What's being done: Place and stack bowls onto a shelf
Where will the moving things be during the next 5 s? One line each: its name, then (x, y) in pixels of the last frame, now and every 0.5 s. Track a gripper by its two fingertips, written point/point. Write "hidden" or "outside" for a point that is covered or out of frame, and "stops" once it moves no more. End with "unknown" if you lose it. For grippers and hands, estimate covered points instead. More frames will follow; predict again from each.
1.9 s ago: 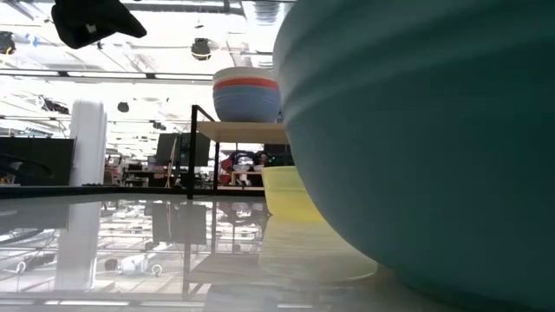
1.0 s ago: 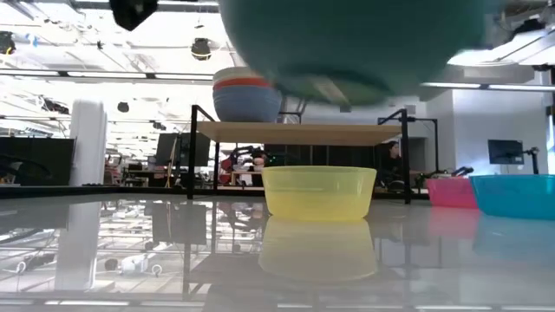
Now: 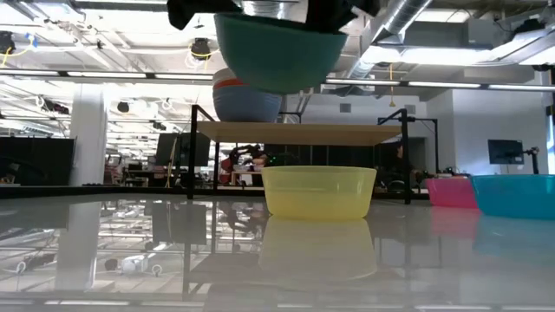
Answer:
teal ribbed bowl: (280, 53) (277, 62) (264, 69) (260, 69) (256, 69) (251, 68) (246, 81) stops
robot's left gripper: (241, 10)/outside (242, 50)/(249, 33) (242, 62)/(243, 62) (231, 27)/(231, 27) (226, 62)/(226, 62) (236, 79)/(236, 79) (232, 87)/(238, 82) (225, 84)/(235, 80) (225, 80)/(234, 77) (220, 42)/(228, 37) (222, 51)/(230, 47)
robot's right gripper: (302, 63)/(303, 63) (290, 65)/(291, 65) (282, 64)/(285, 63) outside/(327, 4) (368, 26)/(378, 38) (400, 58)/(415, 70) (424, 99)/(441, 107) (448, 139)/(468, 142) (458, 126)/(479, 132) (485, 179)/(515, 179) (487, 197)/(508, 196)

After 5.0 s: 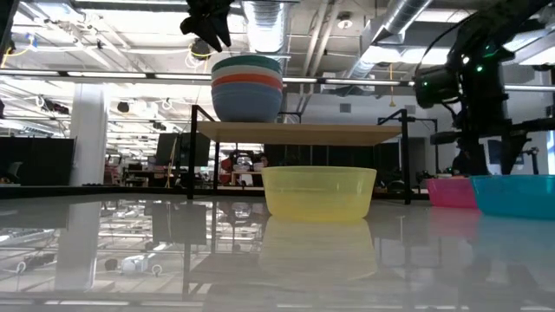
pink translucent bowl: (459, 192) (453, 192) (447, 155) (422, 108) (370, 108) (347, 111) stops
cyan translucent bowl: (523, 197) (523, 197) (523, 197) (523, 197) (523, 197) (523, 197) (523, 197) (523, 197) (523, 197) (521, 195) (504, 187)
robot's left gripper: (222, 51)/(230, 47) (224, 52)/(230, 47) (225, 51)/(231, 47) (222, 52)/(228, 47) (234, 43)/(240, 37) (245, 26)/(247, 17) (240, 53)/(239, 43) (247, 90)/(249, 84) (239, 82)/(243, 74) (233, 50)/(239, 42) (237, 47)/(243, 38)
robot's right gripper: (487, 197)/(508, 196) (487, 213)/(493, 212) (485, 161)/(486, 160) (450, 107)/(451, 107) (377, 108)/(377, 108) (363, 127)/(368, 129) (364, 86)/(376, 94) (434, 89)/(448, 95) (509, 160)/(528, 160) (534, 197)/(551, 192) (538, 214)/(542, 212)

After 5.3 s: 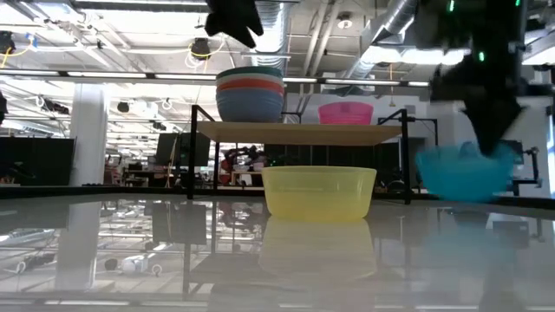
cyan translucent bowl: (466, 172) (368, 79) (341, 60) (332, 52) (340, 54) (343, 78) (344, 89) (345, 99) (345, 105) stops
robot's left gripper: (255, 45)/(261, 35) (308, 40)/(317, 28) (316, 27)/(326, 18) (323, 34)/(324, 34) (326, 45)/(326, 45) (326, 75)/(326, 75) (326, 82)/(326, 82) (330, 88)/(333, 87) (315, 64)/(324, 62) (280, 50)/(288, 48) (263, 69)/(270, 67)
robot's right gripper: (488, 173)/(489, 173) (388, 83)/(389, 83) (360, 70)/(360, 70) (354, 56)/(357, 57) (372, 28)/(380, 32) (391, 36)/(401, 39) (392, 37)/(401, 40) (392, 37)/(401, 40) (382, 56)/(392, 58) (337, 87)/(340, 92) (336, 117)/(339, 121)

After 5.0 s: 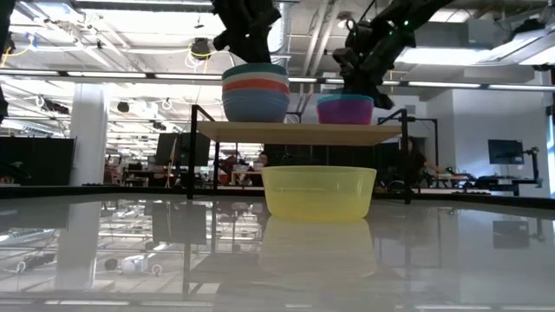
teal ribbed bowl: (256, 83) (258, 82) (260, 81) (258, 78) (261, 76) (269, 74) (274, 72) (262, 77) (256, 82) stops
white bowl: (256, 90) (258, 90) (261, 88) (260, 86) (263, 83) (269, 81) (274, 81) (262, 86) (256, 89) stops
orange bowl: (256, 97) (258, 97) (261, 96) (261, 94) (264, 91) (269, 90) (273, 91) (261, 94) (255, 97) stops
blue ribbed bowl: (256, 105) (258, 106) (261, 105) (263, 103) (265, 99) (270, 98) (273, 100) (262, 103) (255, 105) stops
pink translucent bowl: (345, 113) (345, 113) (345, 113) (335, 117) stops
cyan translucent bowl: (345, 107) (345, 108) (345, 108) (335, 114) stops
robot's left gripper: (263, 69)/(270, 67) (268, 69)/(273, 66) (252, 73)/(256, 70) (253, 76)/(258, 74) (252, 76)/(258, 74) (261, 70)/(267, 68) (258, 74)/(263, 71) (246, 57)/(252, 55) (226, 65)/(232, 62) (226, 59)/(232, 53) (254, 75)/(257, 65)
robot's right gripper: (336, 117)/(339, 121) (353, 68)/(356, 73) (354, 103)/(358, 107) (344, 113)/(347, 115) (335, 100)/(338, 103) (320, 70)/(322, 73) (302, 92)/(304, 95) (267, 104)/(270, 107) (267, 97)/(270, 100) (327, 110)/(329, 113) (455, 130)/(457, 133)

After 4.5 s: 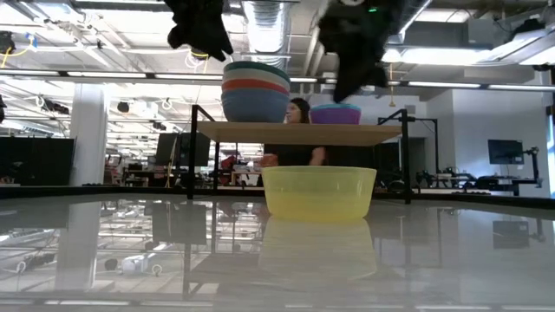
lime green translucent bowl: hidden hidden hidden hidden hidden hidden (350, 69) (339, 47) (333, 32) (318, 45) (323, 39)
robot's left gripper: (226, 59)/(232, 53) (254, 75)/(257, 65) (291, 70)/(292, 56) (323, 66)/(326, 53) (329, 56)/(332, 46) (327, 58)/(334, 45) (317, 53)/(327, 46) (311, 49)/(311, 49) (309, 29)/(309, 29) (299, 40)/(299, 40) (305, 30)/(305, 30)
robot's right gripper: (327, 110)/(329, 113) (455, 130)/(457, 133) outside outside outside (405, 123)/(406, 123) (365, 81)/(365, 81) (352, 51)/(356, 54) outside outside/(365, 10) (340, 12)/(349, 20)

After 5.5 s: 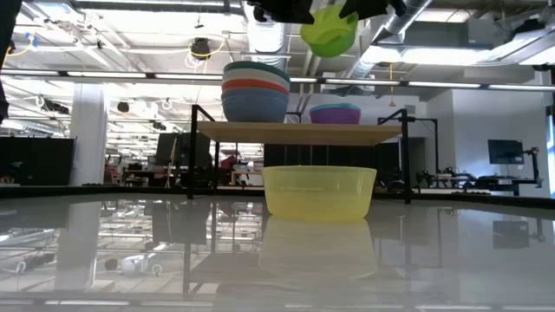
lime green translucent bowl: (330, 31) (333, 33) (336, 35) (337, 59) (337, 84) (334, 100) (334, 94) (333, 90) (332, 99) (331, 108) (331, 108)
robot's left gripper: (313, 20)/(313, 20) (319, 18)/(319, 18) (321, 18)/(321, 18) (307, 27)/(316, 26) (292, 35)/(302, 32) (284, 28)/(293, 22) (276, 20)/(285, 14) (284, 12)/(292, 1) (283, 15)/outside (269, 17)/outside (261, 112)/(274, 93)
robot's right gripper: (340, 26)/(348, 31) (345, 32)/(349, 34) (350, 39)/(352, 40) (349, 57)/(350, 57) (351, 94)/(352, 94) (347, 121)/(350, 122) (344, 106)/(347, 108) (341, 112)/(346, 114) (338, 94)/(355, 102) (361, 83)/(379, 100) (392, 49)/(412, 71)

